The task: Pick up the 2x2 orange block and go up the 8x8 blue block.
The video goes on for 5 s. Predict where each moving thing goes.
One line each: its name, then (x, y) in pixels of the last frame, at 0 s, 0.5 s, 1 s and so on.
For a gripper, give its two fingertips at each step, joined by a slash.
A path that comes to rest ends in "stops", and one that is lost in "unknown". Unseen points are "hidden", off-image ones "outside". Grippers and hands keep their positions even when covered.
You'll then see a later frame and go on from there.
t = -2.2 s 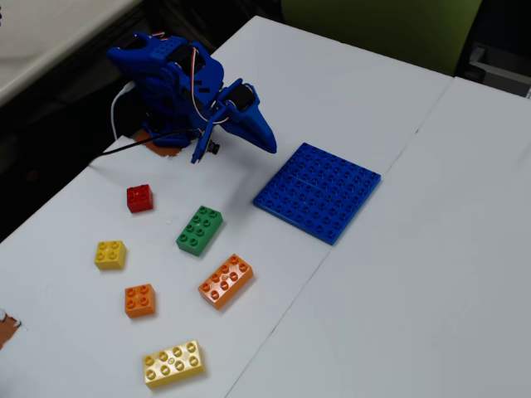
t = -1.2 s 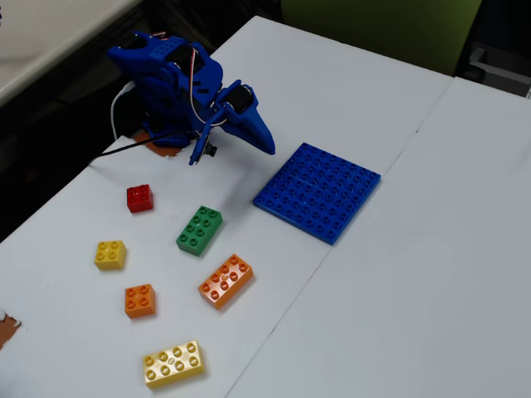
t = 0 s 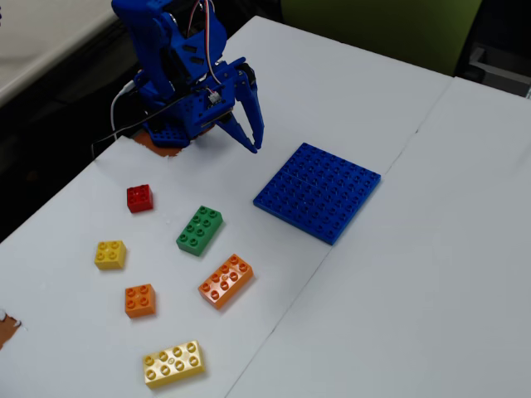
orange 2x2 block: (140, 301) (140, 301) (140, 301) (140, 301) (140, 301) (140, 301) (140, 301) (140, 301) (137, 302) (150, 288) (193, 232)
gripper: (261, 151)/(261, 151) (228, 195)/(231, 194) (175, 231)/(182, 230) (148, 268)/(159, 266) (131, 285)/(145, 284) (126, 299)/(144, 296) (125, 307)/(151, 304) (124, 309)/(150, 306) (123, 312)/(140, 310) (134, 306)/(151, 304) (179, 244)/(197, 240)

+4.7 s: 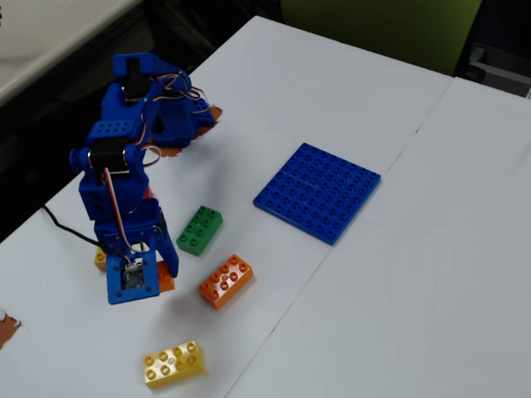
orange 2x2 block: (159, 277) (215, 203) (266, 142) (300, 124) (315, 139) (320, 140) (320, 140) (319, 139) (316, 139) stops
gripper: (147, 287)/(165, 285) (201, 209)/(219, 203) (257, 146)/(273, 138) (297, 137)/(311, 128) (314, 152)/(326, 142) (318, 150)/(329, 139) (318, 150)/(329, 139) (317, 149)/(327, 138) (313, 147)/(323, 136) stops

